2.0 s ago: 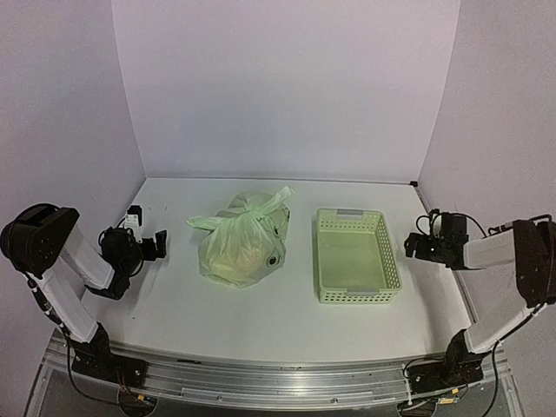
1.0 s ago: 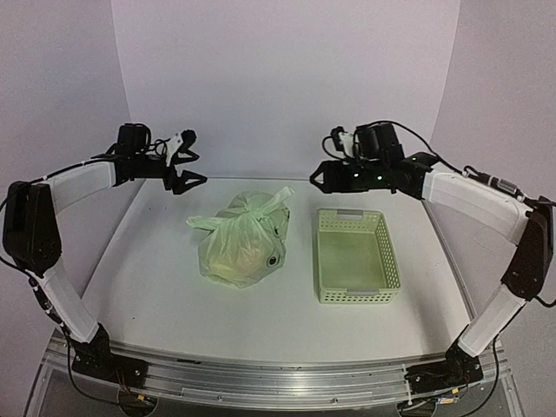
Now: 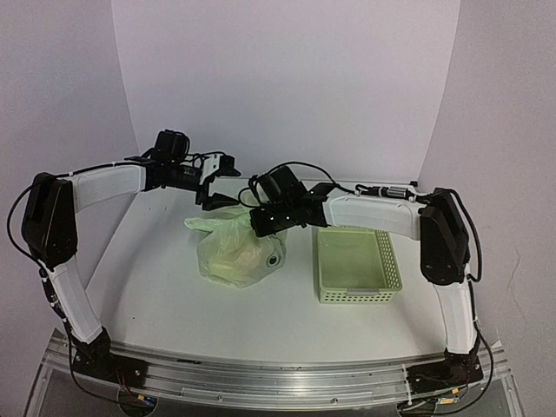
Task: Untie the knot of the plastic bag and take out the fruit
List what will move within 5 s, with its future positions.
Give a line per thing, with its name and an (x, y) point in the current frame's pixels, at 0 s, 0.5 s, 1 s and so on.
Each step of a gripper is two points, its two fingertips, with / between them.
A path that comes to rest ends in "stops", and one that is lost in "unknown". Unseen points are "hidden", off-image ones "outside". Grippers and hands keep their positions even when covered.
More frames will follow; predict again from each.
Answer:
light green plastic bag: (242, 241) (238, 250) (233, 255) (233, 255) (235, 250) (232, 248) (229, 245) (230, 246) (242, 247) (239, 246) (236, 248)
yellow pear: hidden hidden hidden hidden hidden hidden (229, 259) (232, 259) (255, 256) (249, 256) (244, 259)
green pear: hidden hidden hidden hidden hidden hidden (239, 285) (242, 285) (259, 285) (256, 285) (252, 288)
red apple: hidden hidden hidden hidden hidden hidden hidden (215, 276) (227, 272) (225, 272) (221, 274)
robot's left gripper: (238, 175)/(238, 203) (228, 186)/(223, 214) (234, 204)/(225, 228) (230, 218)/(229, 219) (216, 202)/(215, 203) (217, 203)/(217, 204) (217, 203)/(217, 204) (214, 203)/(214, 203) (197, 201)/(197, 201) (215, 175)/(211, 198) (230, 188)/(226, 206)
robot's right gripper: (252, 226)/(256, 224) (249, 237)/(249, 237) (242, 228)/(242, 228) (243, 225)/(243, 225) (276, 222)/(276, 222) (250, 214)/(258, 195) (233, 232)/(238, 215) (245, 221)/(245, 221) (281, 224)/(281, 224) (262, 219)/(262, 219) (252, 224)/(252, 224)

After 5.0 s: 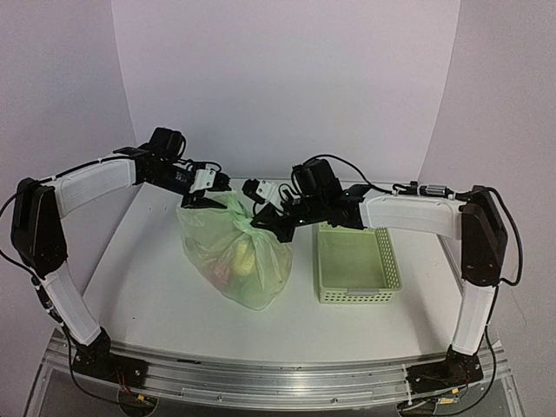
light green plastic bag: (235, 248) (237, 248) (239, 241) (237, 237) (238, 235) (238, 235) (238, 235) (236, 230) (235, 221) (237, 172) (240, 204)
yellow pear: (243, 259) (242, 259) (247, 258) (252, 256) (252, 256) (252, 256) (252, 256) (248, 256) (245, 255) (246, 197) (236, 217)
red apple: (221, 274) (221, 274) (222, 274) (226, 272) (226, 272) (226, 272) (226, 272) (224, 274) (224, 273) (230, 204) hidden
robot's left gripper: (230, 190)/(226, 207) (231, 203)/(231, 204) (221, 183)/(221, 183) (191, 180)/(192, 180) (193, 174)/(193, 175) (193, 179)/(193, 180) (197, 173)/(202, 196) (208, 154)/(216, 178) (213, 148)/(214, 149) (192, 85)/(192, 85) (195, 185)/(196, 185)
robot's right gripper: (252, 224)/(252, 224) (251, 224)/(251, 224) (264, 220)/(264, 220) (274, 224)/(278, 219) (241, 151)/(267, 140) (239, 193)/(254, 189) (246, 186)/(246, 186) (244, 179)/(244, 179) (247, 175)/(247, 175) (270, 115)/(270, 115) (280, 210)/(290, 207)

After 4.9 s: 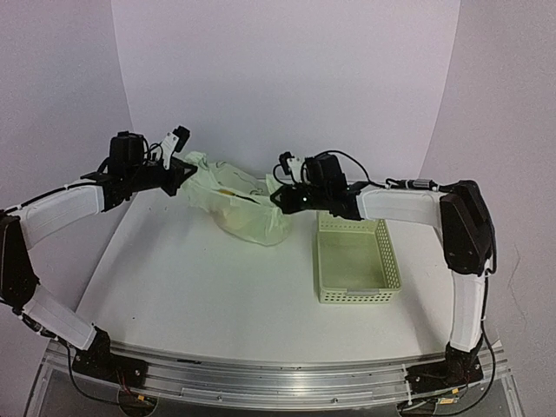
light green plastic bag: (241, 202) (239, 213) (237, 213) (237, 213) (237, 214) (237, 216) (237, 218) (237, 220) (237, 221) (235, 223) (235, 226)
robot's left gripper: (195, 169)/(195, 169) (194, 192)/(194, 192) (194, 189)/(194, 189) (193, 188)/(194, 188) (197, 185)/(197, 186) (194, 203)/(195, 204) (182, 205)/(199, 228) (202, 215)/(212, 246) (214, 215)/(216, 255) (219, 227)/(218, 258) (227, 246)/(220, 275)
robot's right gripper: (272, 197)/(275, 196) (259, 176)/(275, 167) (209, 225)/(212, 223) (209, 203)/(213, 202) (215, 193)/(217, 193) (234, 196)/(248, 191) (231, 235)/(246, 228) (224, 244)/(242, 235) (218, 252)/(237, 243) (223, 257)/(240, 249) (228, 255)/(234, 251)

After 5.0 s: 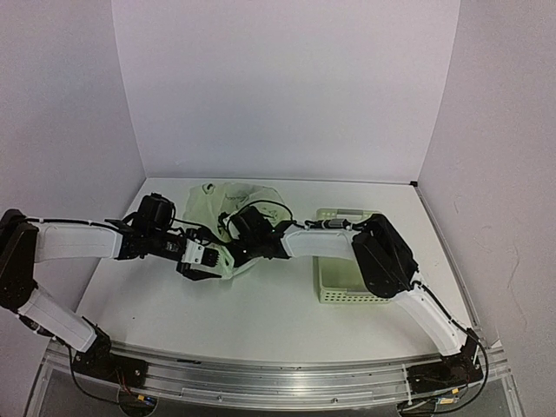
robot's left gripper: (227, 246)/(220, 275) (228, 250)/(226, 261) (225, 238)/(223, 251) (225, 219)/(224, 243) (231, 205)/(236, 232) (221, 234)/(223, 261) (219, 249)/(219, 257) (234, 233)/(229, 259) (246, 262)/(230, 287) (244, 264)/(240, 273) (224, 187)/(224, 188)
robot's right gripper: (228, 255)/(234, 251) (234, 242)/(239, 239) (248, 236)/(254, 232) (253, 235)/(260, 232) (255, 233)/(263, 231) (254, 234)/(263, 232) (255, 239)/(264, 237) (253, 248)/(263, 246) (252, 238)/(263, 236) (252, 238)/(263, 236) (250, 230)/(261, 228)

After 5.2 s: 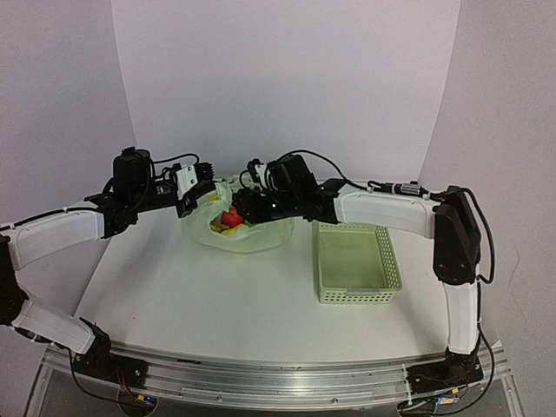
yellow pear: (232, 235) (238, 235) (237, 237) (233, 236) (236, 232) (258, 213) (279, 195) (341, 212) (372, 253) (367, 249) (368, 249)
robot's left gripper: (218, 184)/(219, 185) (216, 188)/(217, 189) (208, 214)/(208, 215) (203, 204)/(204, 205) (204, 206)/(204, 207) (203, 205)/(203, 206) (200, 204)/(201, 205) (200, 204)/(201, 204) (198, 198)/(198, 199) (195, 196)/(196, 196) (198, 204)/(199, 205)
robot's right gripper: (238, 212)/(248, 211) (236, 243)/(244, 240) (241, 263)/(252, 256) (224, 226)/(244, 218) (223, 241)/(242, 231) (227, 242)/(239, 236) (236, 195)/(249, 188) (333, 210)/(350, 210) (310, 196)/(339, 193) (217, 209)/(229, 204) (233, 221)/(250, 219)

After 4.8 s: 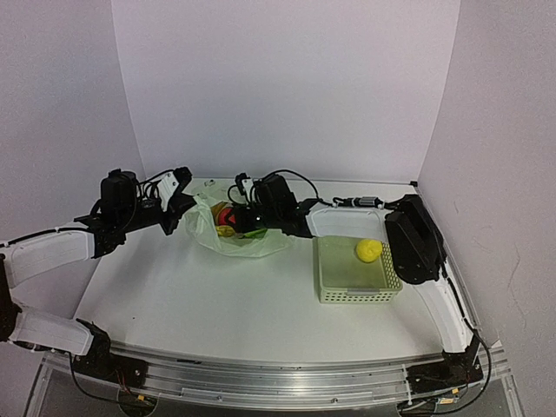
green pear: (255, 226) hidden hidden (244, 223) (243, 217) (264, 199) (316, 218) (342, 242) (343, 246) stops
robot's left gripper: (196, 200)/(196, 200) (201, 206)/(202, 207) (204, 207)/(204, 207) (204, 207)/(204, 208) (201, 207)/(202, 208) (199, 206)/(200, 207) stops
robot's right gripper: (226, 220)/(237, 218) (243, 223)/(264, 222) (243, 217)/(265, 217) (241, 222)/(260, 220) (242, 225)/(255, 223) (246, 199)/(258, 197) (313, 202)/(326, 202) (329, 217)/(357, 211) (240, 194)/(256, 185) (226, 223)/(237, 219) (231, 223)/(253, 216)

